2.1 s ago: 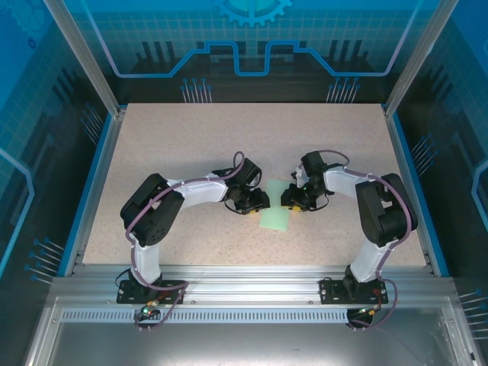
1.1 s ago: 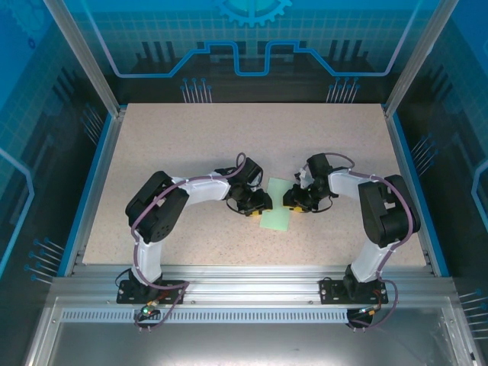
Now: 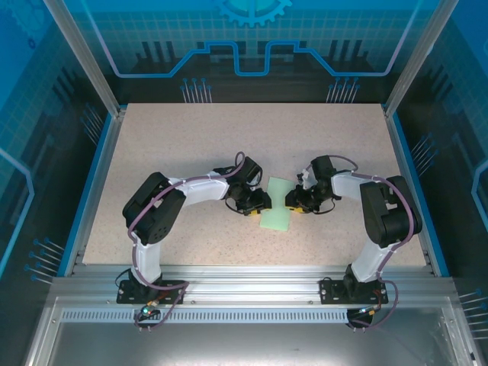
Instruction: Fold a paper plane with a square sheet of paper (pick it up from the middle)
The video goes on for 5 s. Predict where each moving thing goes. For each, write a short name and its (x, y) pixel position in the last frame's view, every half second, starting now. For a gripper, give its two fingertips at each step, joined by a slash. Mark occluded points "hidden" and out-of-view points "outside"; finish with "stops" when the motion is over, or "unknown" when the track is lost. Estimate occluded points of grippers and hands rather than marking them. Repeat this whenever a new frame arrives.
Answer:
robot's left gripper: (259, 213)/(268, 210) (259, 216)/(269, 214) (259, 218)/(269, 215) (261, 218)/(270, 216) (258, 218)/(268, 216) (260, 221)/(270, 219) (257, 222)/(267, 220) (260, 223)/(269, 221) (261, 221)/(271, 219) (261, 213)/(271, 210) (269, 206)/(277, 203)
robot's right gripper: (285, 206)/(291, 209) (285, 206)/(291, 209) (285, 206)/(291, 209) (285, 207)/(291, 209) (285, 207)/(291, 209) (285, 207)/(291, 209) (285, 206)/(291, 209) (285, 206)/(291, 209) (285, 206)/(290, 209) (288, 206)/(298, 210) (292, 209)/(303, 211)

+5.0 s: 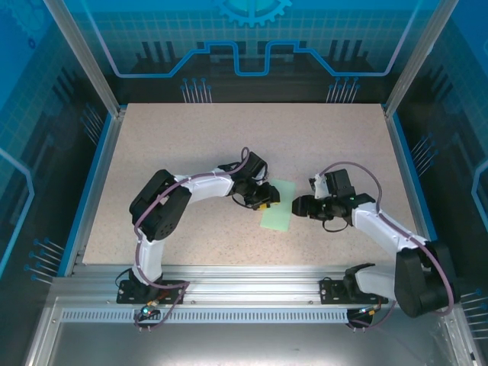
robot's left gripper: (269, 206)/(277, 203) (260, 209)/(269, 206) (257, 215)/(267, 212) (257, 216)/(267, 213) (258, 217)/(268, 214) (260, 220)/(270, 217) (260, 222)/(270, 219) stops
robot's right gripper: (292, 209)/(303, 211) (286, 211)/(294, 214) stops

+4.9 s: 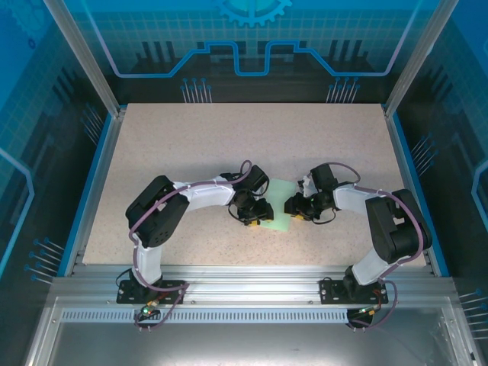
robot's left gripper: (259, 224)/(269, 222) (260, 224)/(270, 221) (262, 222)/(272, 220) (267, 209)/(276, 207) (268, 206)/(276, 203) stops
robot's right gripper: (284, 212)/(291, 215) (284, 212)/(291, 215) (284, 212)/(291, 215) (284, 212)/(292, 215) (288, 204)/(301, 206) (297, 195)/(314, 195) (293, 203)/(312, 204) (286, 207)/(302, 205) (284, 211)/(300, 208) (283, 213)/(299, 209) (282, 216)/(296, 211)

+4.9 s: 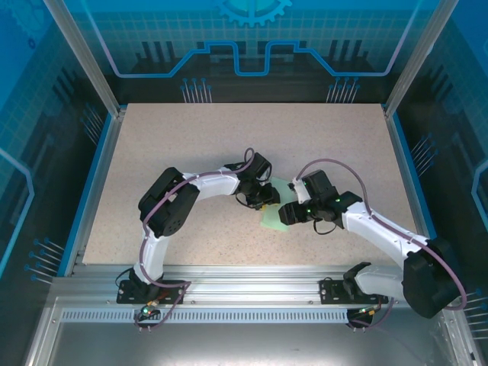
robot's left gripper: (269, 207)/(277, 204) (269, 204)/(276, 201) (269, 204)/(277, 201) (271, 204)/(278, 200) (273, 203)/(280, 199) (273, 202)/(280, 199) (273, 202)/(280, 199) (269, 201)/(278, 196) (261, 201)/(271, 196) (267, 207)/(275, 205) (271, 209)/(279, 206)
robot's right gripper: (282, 215)/(296, 211) (281, 219)/(295, 214) (264, 228)/(278, 217) (262, 230)/(277, 217) (260, 227)/(275, 215) (265, 222)/(274, 216) (270, 220)/(272, 219) (274, 216)/(275, 216) (282, 215)/(283, 214) (284, 209)/(285, 209) (285, 208)/(287, 208)

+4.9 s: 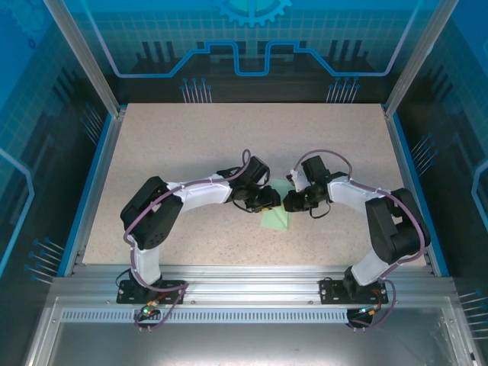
robot's right gripper: (285, 208)/(287, 208) (287, 209)/(289, 209) (288, 210)/(290, 210) (288, 211)/(290, 211) (288, 211)/(290, 211) (288, 211)/(290, 210) (287, 210)/(290, 210) (287, 209)/(292, 209) (287, 213)/(290, 213) (281, 220)/(283, 220) (285, 223)/(287, 223)

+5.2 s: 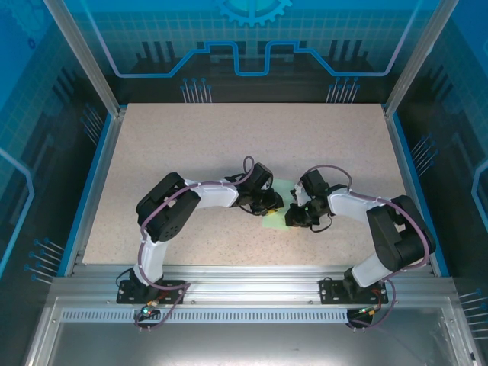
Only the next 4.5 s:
robot's left gripper: (276, 211)/(281, 208) (276, 211)/(281, 208) (276, 210)/(281, 207) (276, 209)/(283, 206) (279, 205)/(288, 200) (279, 210)/(287, 205) stops

